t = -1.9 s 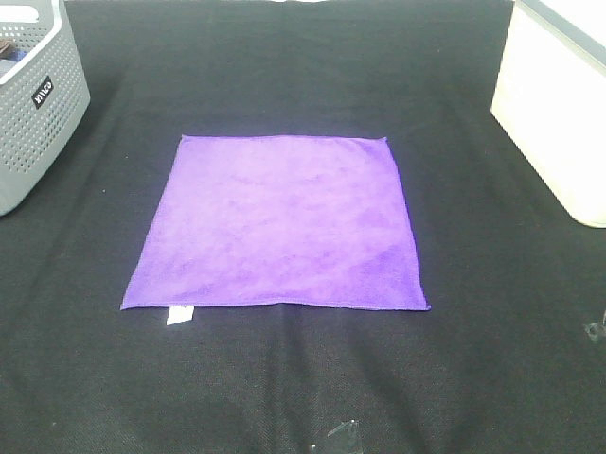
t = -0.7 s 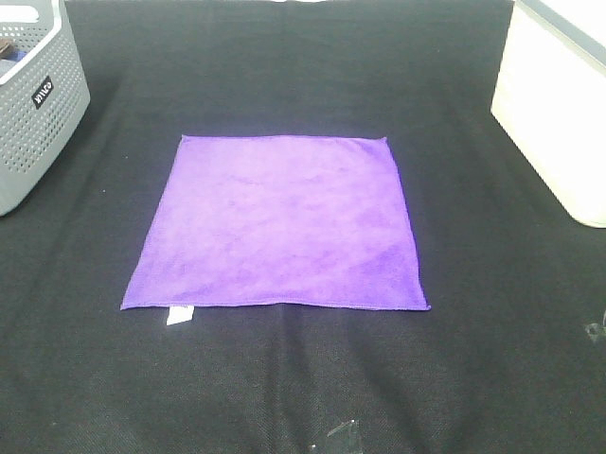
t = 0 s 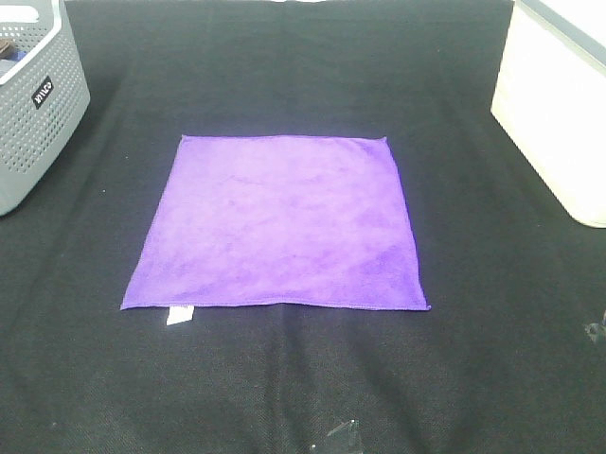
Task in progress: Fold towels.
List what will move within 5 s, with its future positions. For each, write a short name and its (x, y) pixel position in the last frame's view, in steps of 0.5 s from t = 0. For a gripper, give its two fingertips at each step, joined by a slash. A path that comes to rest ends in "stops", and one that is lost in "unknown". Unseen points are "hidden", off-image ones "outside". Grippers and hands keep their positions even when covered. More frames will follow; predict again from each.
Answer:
left gripper: outside outside outside outside outside outside (78, 200)/(8, 206) (105, 209)/(37, 225) (132, 234)/(67, 258) (144, 256)/(82, 284) (145, 262)/(86, 290)
right gripper: outside outside outside outside outside (563, 232)/(604, 260) (514, 199)/(574, 229) (493, 207)/(555, 239) (471, 227)/(527, 261) (445, 243)/(496, 278) (424, 250)/(471, 283)

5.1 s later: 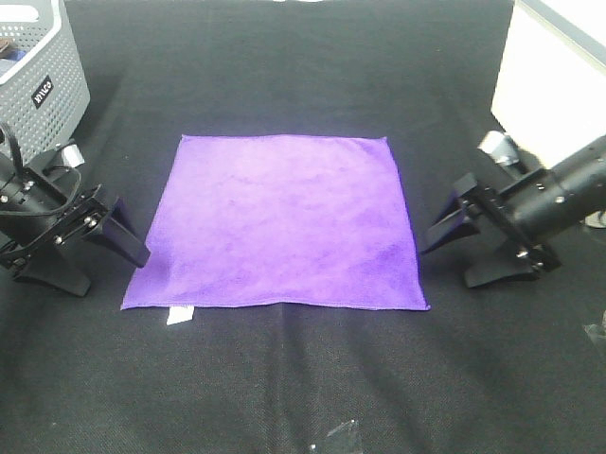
purple towel: (282, 222) (282, 222) (283, 223) (284, 223) (285, 224) (289, 237) (291, 228) (287, 218) (289, 204) stops
left gripper: (145, 263)/(86, 291) (150, 266)/(92, 292) (178, 278)/(129, 297) (201, 289)/(173, 299) (190, 298)/(182, 302) (166, 299)/(160, 304) (162, 255)/(156, 261) (187, 201)/(181, 206) (209, 174)/(203, 179) (212, 165)/(207, 169) (211, 162)/(204, 167)
right gripper: (421, 251)/(468, 284) (408, 254)/(454, 284) (390, 263)/(431, 284) (369, 281)/(400, 289) (381, 290)/(390, 293) (408, 309)/(415, 312) (408, 254)/(413, 257) (387, 199)/(392, 202) (390, 171)/(396, 173) (392, 170)/(398, 172) (391, 166)/(400, 169)

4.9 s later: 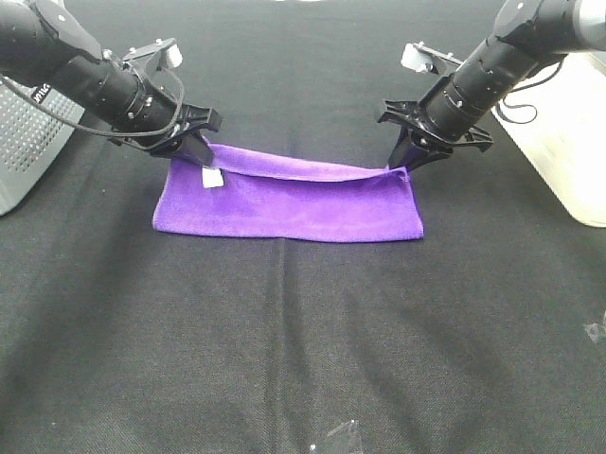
purple towel: (289, 200) (289, 202) (289, 204) (289, 205) (289, 205) (292, 205) (286, 206) (244, 200) (261, 198) (288, 203) (304, 209)
left gripper: (211, 161)/(206, 166) (209, 169)/(189, 175) (207, 176)/(172, 184) (207, 185)/(161, 196) (223, 183)/(177, 193) (232, 194)/(211, 198) (214, 201)/(208, 204) (172, 178)/(166, 181) (232, 164)/(226, 167) (301, 177)/(296, 180) (356, 168)/(333, 173)
right gripper: (391, 166)/(398, 169) (394, 164)/(416, 167) (396, 161)/(434, 165) (399, 159)/(448, 164) (399, 159)/(448, 164) (399, 159)/(448, 164) (400, 159)/(451, 164) (413, 126)/(465, 132) (429, 76)/(483, 82) (440, 38)/(498, 44) (448, 13)/(509, 20)

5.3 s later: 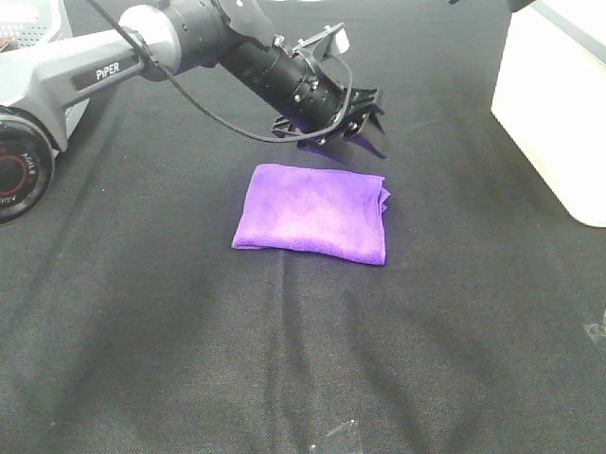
left gripper: (385, 156)/(348, 162) (262, 78)/(214, 78) (155, 9)/(97, 6) outside outside outside outside outside outside outside outside
right gripper: (452, 3)/(513, 10) (473, 19)/(539, 21) (492, 32)/(562, 30) outside outside outside outside outside outside outside outside

